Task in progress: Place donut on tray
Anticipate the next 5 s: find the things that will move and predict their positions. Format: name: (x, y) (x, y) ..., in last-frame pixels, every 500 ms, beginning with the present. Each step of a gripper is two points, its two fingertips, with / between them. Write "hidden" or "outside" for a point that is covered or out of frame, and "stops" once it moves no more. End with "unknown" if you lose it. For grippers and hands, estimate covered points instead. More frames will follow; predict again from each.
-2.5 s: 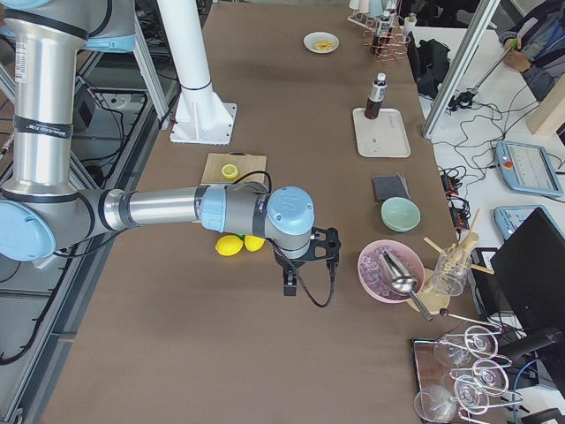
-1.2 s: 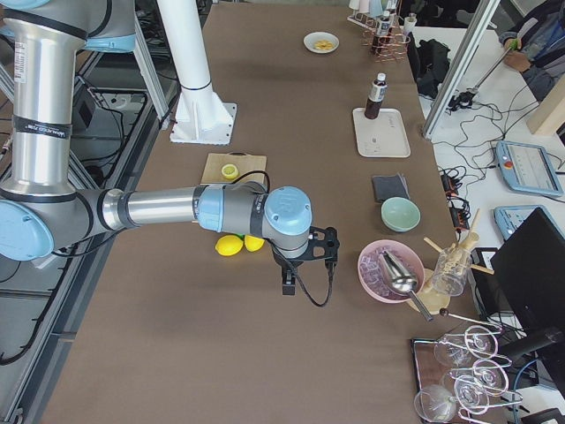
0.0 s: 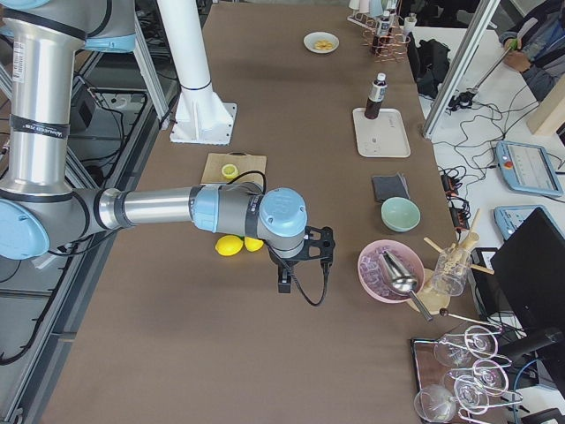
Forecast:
white plate: (320, 42) (320, 42) (320, 42) (320, 42) (320, 42) (320, 42) (320, 43) (320, 45) (320, 47) (318, 57) (316, 66)
golden donut: (323, 44) (323, 44) (323, 44) (323, 44) (323, 44) (323, 44) (323, 45) (321, 47) (320, 50) (318, 59) (316, 68)
robot's left gripper: outside outside outside (314, 13)/(312, 20) (316, 23)/(315, 30) (316, 28)/(314, 35) (315, 31)/(314, 35) (317, 34)/(317, 34) (319, 37)/(320, 37) (318, 42)/(318, 42) (312, 54)/(312, 54)
robot's right gripper: (289, 251)/(287, 284) (288, 248)/(286, 281) (287, 243)/(286, 275) (283, 242)/(282, 274) (282, 243)/(280, 275) (282, 244)/(280, 276) (284, 242)/(280, 274) (284, 239)/(281, 271) (285, 238)/(281, 270) (295, 226)/(292, 256) (305, 197)/(303, 225)

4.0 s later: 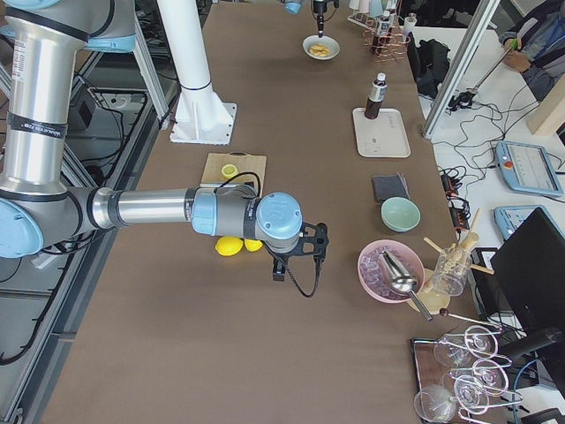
white plate: (320, 47) (318, 56) (316, 66) (313, 76) (310, 87) (310, 91) (310, 94) (310, 97) stops
golden donut: (320, 49) (318, 58) (316, 67) (314, 77) (311, 89) hidden hidden hidden hidden hidden (311, 102)
robot's left gripper: (319, 37)/(319, 37) (318, 41)/(318, 41) (312, 54)/(312, 54) (312, 66)/(312, 66) (307, 77)/(307, 78) (305, 81)/(305, 82) (305, 85)/(305, 86) stops
robot's right gripper: (285, 239)/(281, 270) (295, 226)/(292, 257) (304, 198)/(302, 226) (313, 167)/(310, 192) (318, 142)/(312, 165) (311, 126)/(303, 147) (306, 116)/(298, 137) (305, 114)/(298, 134) (304, 110)/(296, 130) (302, 114)/(297, 127) (301, 114)/(298, 120)

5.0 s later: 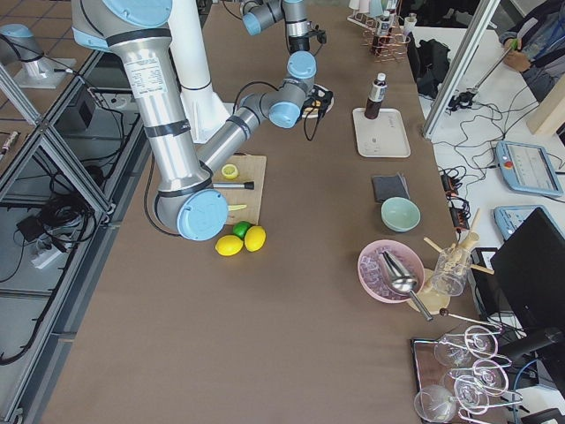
white plate: (309, 99) (318, 107) (327, 115) (336, 122) (359, 129) (381, 135) (384, 135) stops
golden donut: (311, 102) (320, 110) (328, 118) (338, 125) (361, 131) (384, 137) stops
robot's left gripper: (303, 87)/(303, 87) (303, 87)/(303, 87) (302, 81)/(304, 86) (304, 66)/(308, 71) (303, 56)/(307, 62) (304, 54)/(308, 59) (304, 54)/(308, 60) (304, 54)/(309, 60) (306, 51)/(310, 56) (311, 30)/(311, 39) (313, 17)/(310, 26)
robot's right gripper: (301, 115)/(299, 119) (299, 116)/(299, 117) (302, 121)/(301, 122) (321, 134)/(321, 134) (347, 139)/(346, 139) (362, 140)/(361, 141) (367, 137)/(366, 138) (368, 133)/(364, 135) (377, 122)/(361, 132) (381, 154)/(367, 172) (376, 197)/(369, 221)

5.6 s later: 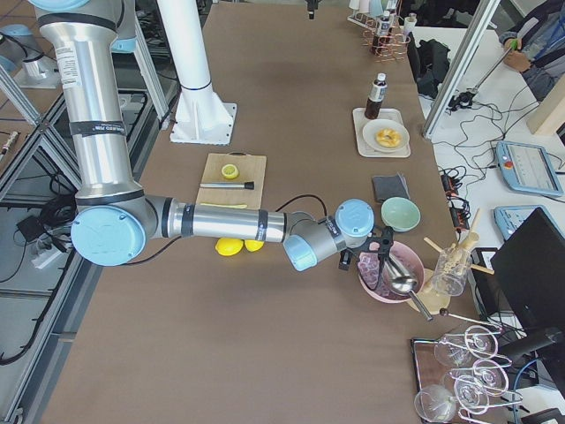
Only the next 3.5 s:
robot's left gripper: (314, 11)/(310, 20) (313, 2)/(309, 11) outside/(309, 7) outside/(305, 6) outside/(303, 1) outside outside outside
robot's right gripper: (353, 229)/(346, 257) (346, 256)/(344, 287) (342, 277)/(342, 310) (341, 282)/(341, 316) (341, 268)/(341, 301) (340, 259)/(341, 292) stops

